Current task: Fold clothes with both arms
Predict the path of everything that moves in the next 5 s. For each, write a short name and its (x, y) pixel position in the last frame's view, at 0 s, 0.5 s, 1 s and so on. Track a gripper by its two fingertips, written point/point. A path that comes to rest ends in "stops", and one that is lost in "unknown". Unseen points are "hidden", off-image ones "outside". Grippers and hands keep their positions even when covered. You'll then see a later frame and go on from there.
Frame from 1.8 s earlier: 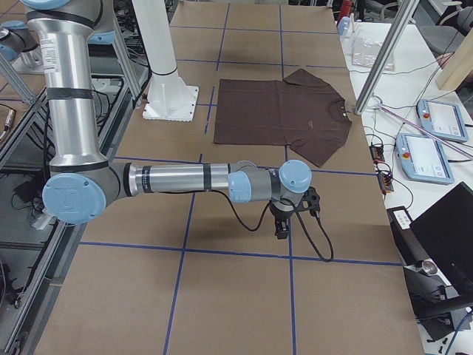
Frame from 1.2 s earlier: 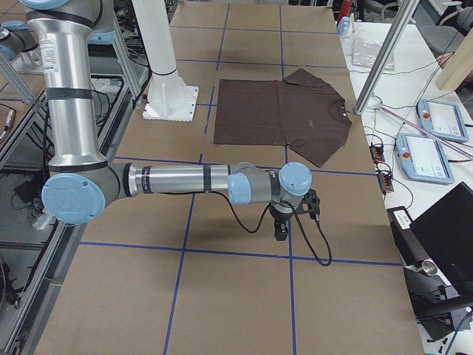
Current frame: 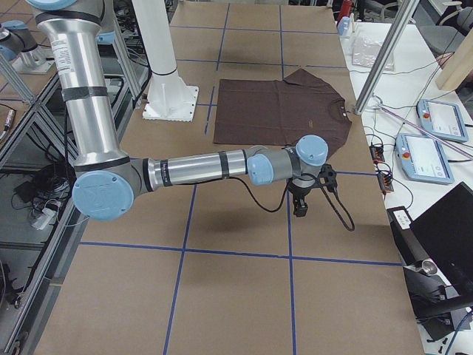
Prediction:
robot's right gripper: (291, 191)/(296, 213) (307, 175)/(316, 195) (314, 160)/(323, 178) (320, 153)/(320, 169) (321, 151)/(320, 166) (321, 158)/(319, 170) (321, 161)/(320, 171) (321, 164)/(321, 165) (323, 157)/(323, 157) (318, 132)/(318, 132) (317, 132)/(317, 132)

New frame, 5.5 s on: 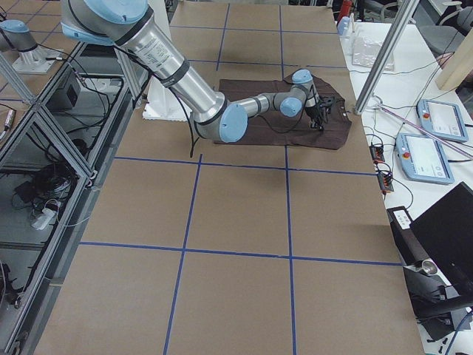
robot's left gripper: outside outside outside/(278, 5) (282, 20)/(281, 23) (291, 48)/(293, 53) (296, 63)/(298, 68) (297, 67)/(299, 71) (299, 68)/(300, 72) (300, 68)/(301, 72) (302, 71)/(302, 71) (307, 76)/(307, 76)
robot's right gripper: (322, 131)/(321, 131) (323, 124)/(322, 129) (311, 113)/(306, 127) (294, 115)/(289, 131) (288, 116)/(283, 133) (284, 118)/(278, 135) stops

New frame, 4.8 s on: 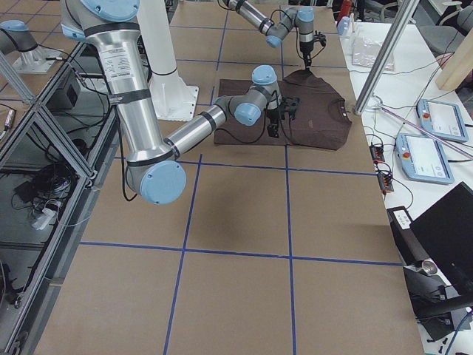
robot's left gripper: (306, 72)/(306, 72) (305, 81)/(305, 81) (305, 84)/(305, 85) (307, 86)/(307, 86) (305, 86)/(307, 87) (283, 79)/(286, 82) (261, 69)/(263, 70) (254, 66)/(257, 67) stops
robot's right gripper: (283, 120)/(277, 137) (282, 122)/(277, 138) (282, 122)/(276, 139) (281, 122)/(276, 139) (279, 121)/(274, 137) (255, 110)/(249, 126) (227, 119)/(219, 133) (223, 133)/(215, 144) (222, 137)/(215, 146) (219, 140)/(215, 145) (218, 140)/(214, 144)

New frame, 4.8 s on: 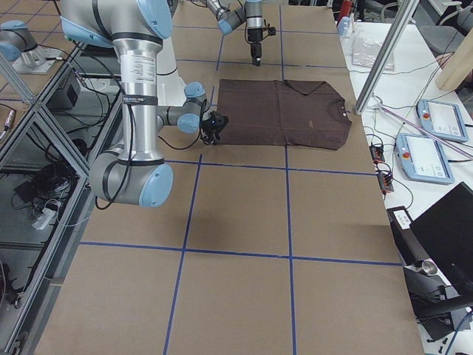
dark brown T-shirt: (282, 114) (282, 114) (281, 113) (280, 113) (279, 114) (279, 114) (279, 114) (278, 114) (273, 114) (268, 114) (265, 114)
robot's left gripper: (254, 66)/(258, 67) (255, 66)/(258, 67) (248, 65)/(252, 67) (230, 69)/(233, 74) (221, 76)/(224, 83) (220, 77)/(223, 84) (220, 78)/(222, 83) (221, 81)/(221, 82) (218, 78)/(218, 78) (206, 69)/(206, 69) (212, 65)/(212, 65)
robot's right gripper: (218, 140)/(215, 144) (217, 142)/(216, 142) (215, 136)/(214, 137) (212, 134)/(212, 134) (212, 135)/(211, 135) (211, 136)/(211, 136) (212, 135)/(211, 136) (212, 135)/(211, 135) (210, 133)/(210, 133) (195, 125)/(195, 125) (209, 118)/(209, 119)

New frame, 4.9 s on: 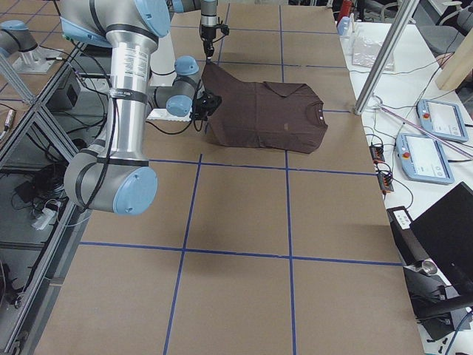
dark brown T-shirt: (263, 114) (272, 115) (280, 116) (284, 116) (287, 117) (289, 117) (289, 117) (289, 117) (289, 117) (289, 117) (281, 119)
robot's left gripper: (208, 64)/(208, 65) (245, 67)/(245, 67) (280, 73)/(280, 73) (298, 73)/(298, 73) (302, 76)/(302, 76) (301, 77)/(302, 78) (294, 70)/(296, 72) stops
robot's right gripper: (205, 120)/(205, 120) (239, 120)/(239, 120) (281, 130)/(281, 130) (307, 141)/(307, 141) (315, 141)/(314, 142) (314, 138)/(312, 142) (301, 136)/(298, 142) (274, 143)/(269, 151) (263, 143)/(257, 152) (261, 143)/(255, 151) (258, 146)/(258, 146)

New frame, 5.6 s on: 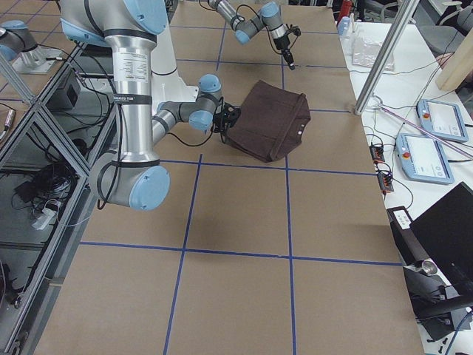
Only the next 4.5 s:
dark brown T-shirt: (268, 121) (249, 124) (236, 125) (236, 125) (236, 125) (236, 125) (236, 125) (247, 119) (261, 110) (275, 101)
robot's left gripper: (291, 69)/(292, 70) (280, 68)/(281, 69) (261, 74)/(263, 75) (250, 81)/(253, 83) (248, 85)/(250, 87) (248, 86)/(249, 87) (248, 86)/(248, 86) (254, 78)/(254, 78) (284, 71)/(284, 71) (315, 73)/(315, 73)
robot's right gripper: (223, 131)/(223, 132) (185, 119)/(185, 120) (195, 110)/(187, 121) (209, 107)/(199, 121) (211, 108)/(201, 122) (211, 108)/(201, 122) (211, 109)/(201, 123) (212, 108)/(202, 122) (216, 107)/(206, 121) (221, 107)/(210, 121)

